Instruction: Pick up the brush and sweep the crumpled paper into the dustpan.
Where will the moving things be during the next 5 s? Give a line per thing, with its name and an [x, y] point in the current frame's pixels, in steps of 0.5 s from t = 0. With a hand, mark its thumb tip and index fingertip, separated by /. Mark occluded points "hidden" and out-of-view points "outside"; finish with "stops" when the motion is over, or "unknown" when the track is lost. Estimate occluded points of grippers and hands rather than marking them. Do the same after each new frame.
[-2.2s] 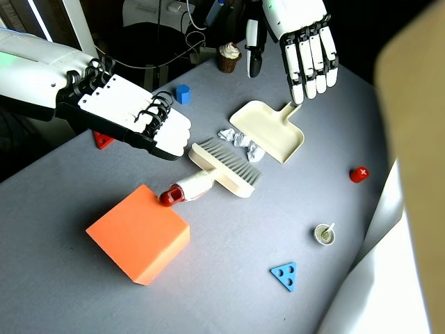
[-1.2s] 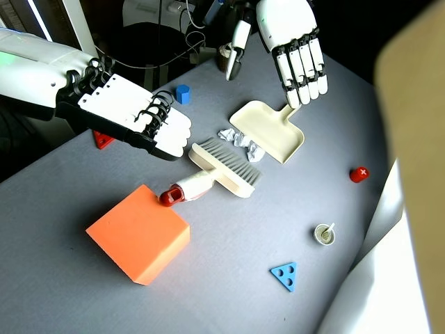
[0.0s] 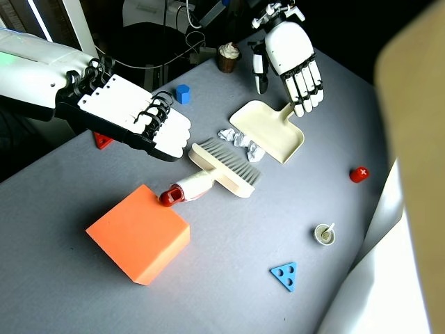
cream dustpan: [268, 130] [269, 130] [271, 131] [273, 131] [273, 131] [262, 123] [260, 121] [263, 126] [266, 133] stops
left robot hand: [125, 132]/[175, 157] [125, 132]/[175, 157] [125, 132]/[175, 156] [125, 132]/[176, 156] [125, 131]/[176, 156] [126, 131]/[176, 155] [128, 130]/[178, 153] [131, 137]/[174, 161] [135, 148]/[169, 172] [145, 156]/[182, 177] [154, 165]/[195, 182]
right robot hand: [261, 92]/[300, 115] [263, 99]/[293, 123] [267, 101]/[296, 124] [272, 103]/[298, 125] [272, 105]/[298, 126] [273, 103]/[288, 116] [276, 99]/[287, 111] [279, 103]/[290, 114] [282, 109]/[293, 119] stops

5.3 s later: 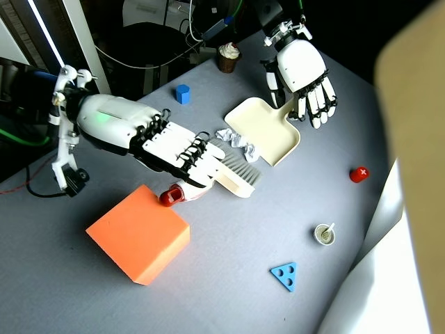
cream brush with red-tipped handle: [216, 173] [216, 173] [216, 173] [218, 175] [217, 175] [212, 169] [206, 156] [213, 145] [220, 138] [221, 149] [233, 142]
left robot hand: [160, 170]/[202, 184] [177, 185]/[216, 199] [193, 182]/[237, 199] [201, 184]/[246, 204] [193, 192]/[232, 209] [189, 198]/[191, 202] [189, 193]/[174, 181] [199, 183]/[184, 156] [207, 175]/[193, 138] [210, 181]/[199, 147] [227, 172]/[216, 140]

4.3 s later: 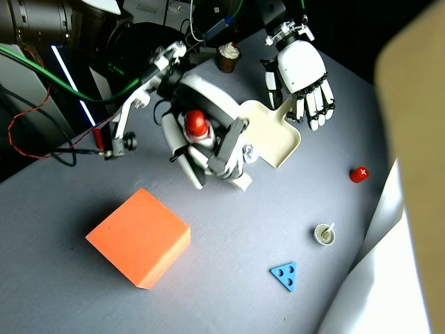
cream brush with red-tipped handle: [214, 152] [230, 144] [238, 138] [245, 133] [242, 139] [239, 140] [248, 123] [248, 125] [248, 118] [240, 117] [214, 121]
crumpled white paper: [250, 153] hidden hidden hidden hidden [266, 142] hidden hidden hidden [273, 125] [273, 125]
left robot hand: [201, 186]/[191, 151] [223, 175]/[213, 140] [233, 169]/[220, 141] [241, 166]/[224, 141] [236, 173]/[218, 144] [233, 171]/[219, 145] [248, 153]/[232, 133] [247, 161]/[230, 136] [249, 150]/[232, 128] [243, 154]/[222, 131] [214, 160]/[187, 137]

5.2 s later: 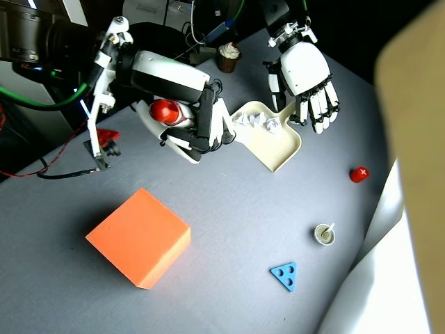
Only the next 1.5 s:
cream brush with red-tipped handle: [200, 123] [185, 134] [170, 144] [156, 163]
left robot hand: [197, 161]/[170, 138] [176, 165]/[178, 148] [154, 170]/[185, 158] [136, 149]/[204, 153]
right robot hand: [279, 110]/[293, 119] [276, 108]/[303, 126] [273, 107]/[313, 134] [276, 97]/[322, 126]

